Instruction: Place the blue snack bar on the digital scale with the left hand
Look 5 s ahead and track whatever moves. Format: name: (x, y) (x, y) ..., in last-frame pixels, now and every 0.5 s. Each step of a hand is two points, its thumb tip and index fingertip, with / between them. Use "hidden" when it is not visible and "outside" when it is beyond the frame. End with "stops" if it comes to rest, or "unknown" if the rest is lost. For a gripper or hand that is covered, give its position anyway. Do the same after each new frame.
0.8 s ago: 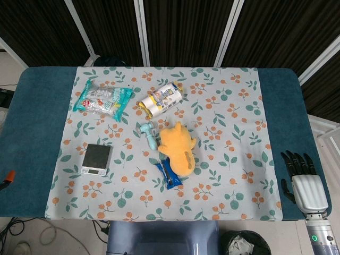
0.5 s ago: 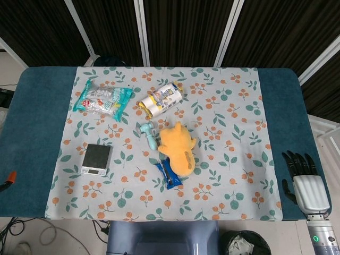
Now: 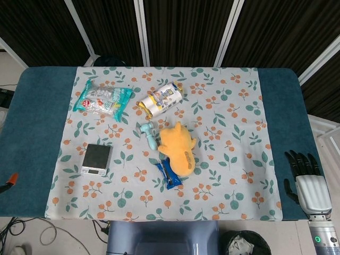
blue snack bar: (169, 173) (169, 173) (169, 173) (169, 173) (169, 174) (168, 176) (169, 178) (168, 179) (154, 168) (126, 156) (98, 152)
left robot hand: (16, 174)/(4, 140) (35, 168)/(25, 135) (94, 161)/(108, 134) (126, 172)/(143, 149) (153, 180)/(171, 162) (158, 181)/(173, 165) (161, 181)/(174, 168) (160, 179)/(172, 169) (144, 171)/(155, 160) (116, 161)/(125, 148) (87, 159)/(96, 145)
right robot hand: (286, 180)/(285, 152) (286, 180)/(285, 152) (286, 180)/(286, 153) (290, 179)/(290, 152) (293, 178)/(294, 151) (294, 178)/(296, 150) (295, 177)/(297, 150) (295, 177)/(297, 149) (293, 177)/(296, 150) (292, 177)/(294, 150) (290, 178)/(292, 150)

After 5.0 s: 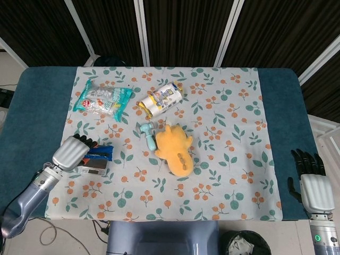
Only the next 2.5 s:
left robot hand: (87, 159)/(96, 145) (83, 161)/(92, 148) (85, 160)/(95, 146) (85, 160)/(96, 143) (78, 162)/(91, 138) (71, 163)/(83, 135)

